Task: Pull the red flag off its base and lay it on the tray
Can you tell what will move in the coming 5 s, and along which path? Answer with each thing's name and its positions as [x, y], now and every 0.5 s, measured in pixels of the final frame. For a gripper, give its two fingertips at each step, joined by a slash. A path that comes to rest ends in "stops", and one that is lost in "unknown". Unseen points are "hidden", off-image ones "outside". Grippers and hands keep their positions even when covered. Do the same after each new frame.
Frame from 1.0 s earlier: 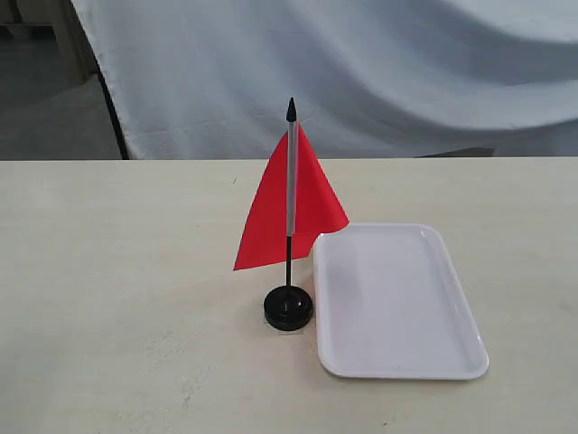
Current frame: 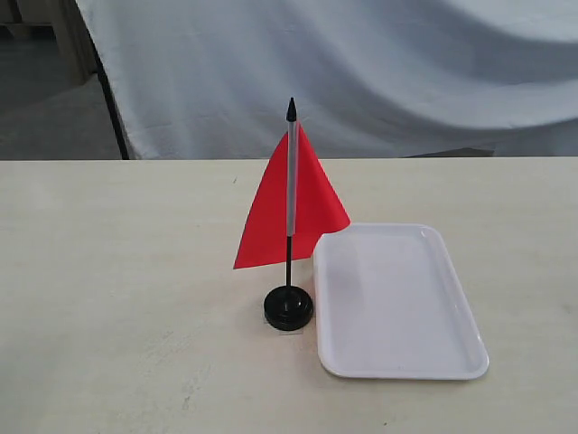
red flag on a pole: [291, 204] [291, 204] [291, 204] [291, 204] [291, 204] [289, 205] [287, 206] [308, 143] [388, 173] [420, 244] [395, 275]
robot's right gripper: outside outside outside [415, 237]/[415, 237] [349, 286]/[390, 258] [287, 281]/[337, 253] [269, 262]/[292, 249] [276, 212]/[280, 210] [412, 219]/[417, 217] [463, 314]/[469, 312] [407, 328]/[412, 327]

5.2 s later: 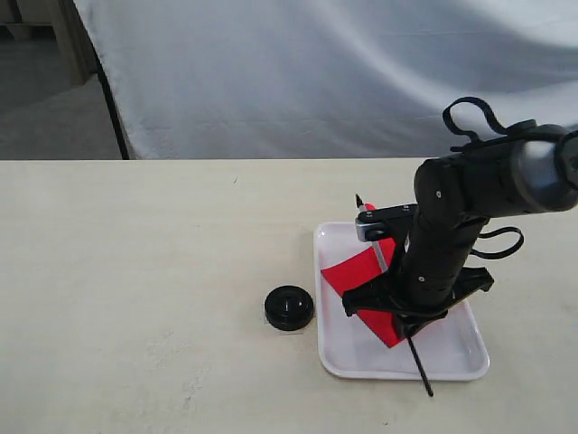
robot's right gripper: [401, 330]/[406, 329] [373, 326]/[421, 318] [400, 286]/[413, 284] [507, 340]/[508, 340] outside outside outside outside outside stops

